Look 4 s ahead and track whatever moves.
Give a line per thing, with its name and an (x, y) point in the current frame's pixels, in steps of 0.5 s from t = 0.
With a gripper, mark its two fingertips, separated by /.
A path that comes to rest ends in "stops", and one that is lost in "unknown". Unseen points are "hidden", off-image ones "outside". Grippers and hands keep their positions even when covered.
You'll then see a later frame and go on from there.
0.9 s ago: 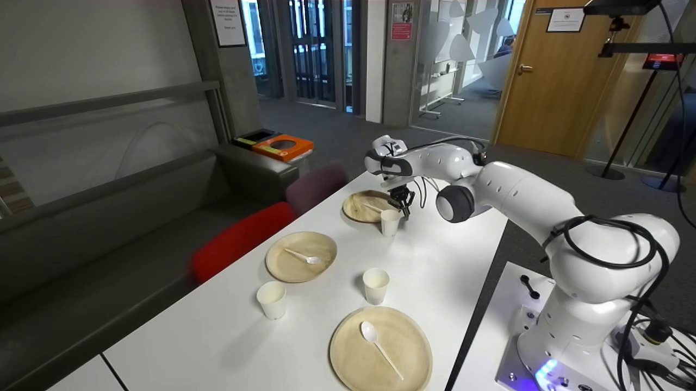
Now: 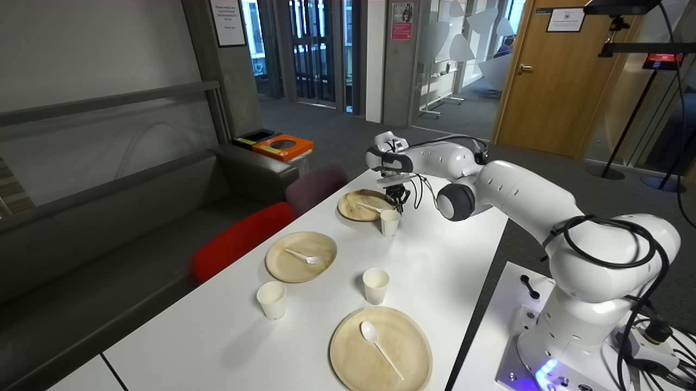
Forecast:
gripper: (402, 213)/(402, 213) (410, 207)/(410, 207) (414, 175)/(414, 175) (416, 153)/(416, 153) (416, 145)/(416, 145) (419, 144)/(413, 145) (421, 140)/(408, 143) (434, 131)/(421, 137) (432, 128)/(424, 136)

